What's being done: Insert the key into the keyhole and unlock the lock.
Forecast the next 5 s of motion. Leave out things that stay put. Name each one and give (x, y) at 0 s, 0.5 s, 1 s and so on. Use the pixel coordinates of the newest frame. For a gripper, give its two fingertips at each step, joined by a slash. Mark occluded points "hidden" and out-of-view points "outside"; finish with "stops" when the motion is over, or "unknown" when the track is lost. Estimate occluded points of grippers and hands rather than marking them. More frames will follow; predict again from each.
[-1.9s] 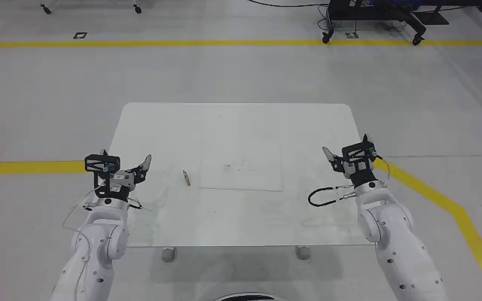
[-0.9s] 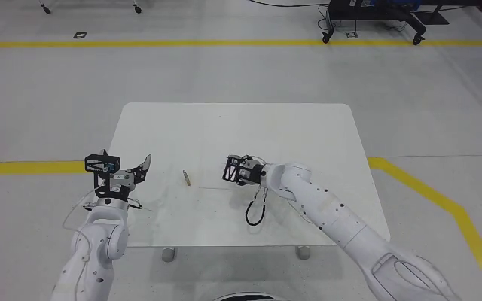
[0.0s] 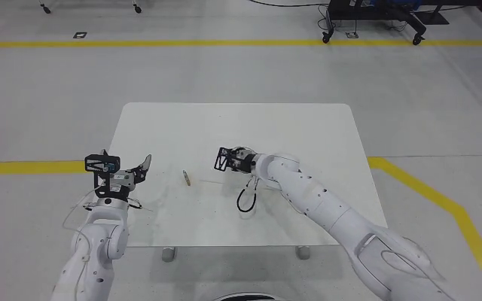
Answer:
small silver key: hidden (249, 157) (255, 155) (249, 152) (232, 149) (228, 152) (225, 154) (224, 151) (221, 150) (232, 142) (243, 134)
robot's left gripper: (105, 152)/(155, 157) (105, 152)/(155, 157) (105, 152)/(155, 157) (162, 163)/(179, 175) (192, 159)/(193, 168) (216, 154)/(218, 157) (224, 157)/(226, 158) (221, 155)/(221, 155) (215, 153)/(215, 153) (213, 154)/(214, 154) (158, 160)/(189, 170)
robot's right gripper: (224, 156)/(224, 156) (246, 153)/(246, 152) (267, 147)/(267, 147) (244, 144)/(244, 143) (232, 137)/(232, 137) (228, 141)/(228, 141) (223, 145)/(223, 145) (222, 145)/(222, 145) (221, 151)/(220, 149) (218, 154)/(218, 154) (252, 129)/(252, 129)

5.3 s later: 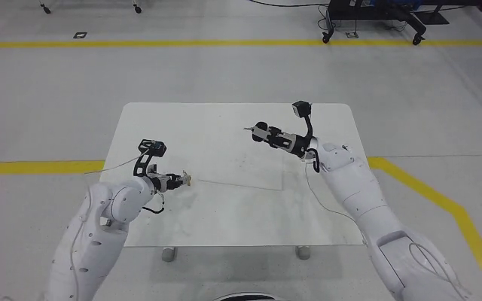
small silver key: (250, 129) (250, 129) (250, 129) (250, 129) (250, 129) (250, 127) (254, 118) (260, 112) (260, 113) (255, 118) (247, 125)
brass padlock: (187, 178) (187, 178) (187, 178) (188, 175) (194, 169) (199, 164) (203, 155) (204, 140) (214, 140) (220, 142) (220, 142)
robot's left gripper: (155, 172)/(193, 179) (173, 170)/(198, 173) (186, 176)/(187, 176) (184, 172)/(185, 172) (196, 165)/(196, 165) (196, 162)/(197, 162) (199, 144)/(199, 143) (205, 131)/(205, 130) (212, 135)/(211, 134) (227, 137)/(227, 136) (221, 138)/(221, 138)
robot's right gripper: (251, 130)/(251, 130) (251, 130)/(251, 130) (251, 130)/(251, 130) (251, 130)/(251, 130) (251, 130)/(251, 130) (251, 130)/(251, 130) (255, 119)/(255, 119) (262, 113)/(262, 113) (261, 113)/(261, 113) (255, 127)/(255, 126) (245, 130)/(245, 130)

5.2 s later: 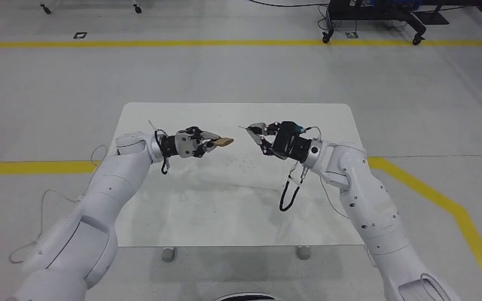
small silver key: (244, 128) (244, 142) (242, 151) (239, 157) (239, 159) (238, 160) (239, 157) (240, 151) (241, 154) stops
brass padlock: (221, 142) (221, 148) (223, 152) (225, 154) stops
robot's left gripper: (221, 139)/(221, 138) (222, 144)/(221, 143) (223, 148)/(223, 147) (225, 151)/(225, 150) (225, 152)/(225, 151) (225, 154)/(225, 153) (225, 154)/(225, 153) (223, 147)/(223, 147) (224, 150)/(224, 150) stops
robot's right gripper: (245, 130)/(245, 130) (244, 143)/(244, 143) (243, 160)/(243, 160) (240, 159)/(240, 159) (239, 161)/(239, 160) (237, 161)/(237, 161) (237, 159)/(237, 158) (244, 158)/(245, 143) (246, 155)/(247, 142) (245, 151)/(245, 150) (246, 160)/(248, 142)

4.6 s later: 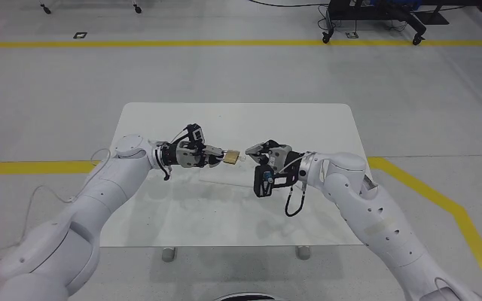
small silver key: (241, 158) (240, 156) (240, 157) (241, 157) (242, 155) (242, 154) (243, 154) (244, 153) (243, 153) (239, 154) (231, 152)
brass padlock: (228, 157) (227, 154) (227, 156) (229, 155) (230, 153) (231, 151) (231, 151) (232, 150) (231, 149) (228, 148) (221, 144)
robot's left gripper: (223, 154)/(223, 153) (223, 152)/(222, 151) (224, 154)/(223, 153) (224, 151)/(224, 151) (226, 150)/(226, 149) (228, 148)/(228, 148) (229, 147)/(229, 147) (226, 144)/(226, 144) (226, 143)/(226, 143) (224, 141)/(224, 141) (220, 134)/(220, 134)
robot's right gripper: (246, 151)/(246, 150) (245, 161)/(246, 144) (239, 158)/(239, 154) (241, 157)/(241, 156) (240, 157)/(240, 157) (240, 157)/(240, 156) (241, 155)/(241, 155) (242, 160)/(244, 148) (243, 159)/(246, 147) (242, 165)/(250, 137) (244, 171)/(259, 124)

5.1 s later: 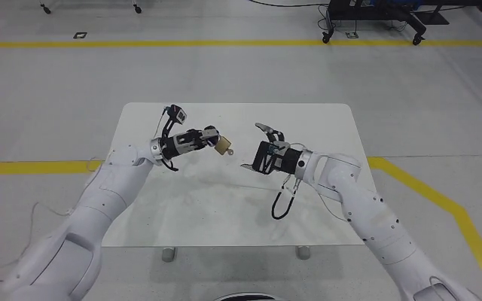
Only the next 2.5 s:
small silver key: (230, 151) (232, 144) (236, 141) (238, 147) (241, 165) (240, 165)
brass padlock: (220, 143) (222, 138) (227, 136) (228, 138) (236, 156) (240, 156)
robot's left gripper: (218, 133)/(218, 132) (220, 128)/(220, 127) (223, 132)/(222, 132) (227, 129)/(227, 129) (231, 153)/(234, 150) (201, 124)/(206, 118)
robot's right gripper: (241, 169)/(258, 122) (227, 160)/(251, 115) (235, 146)/(263, 108) (253, 156)/(282, 113) (261, 153)/(291, 111) (274, 139)/(309, 101)

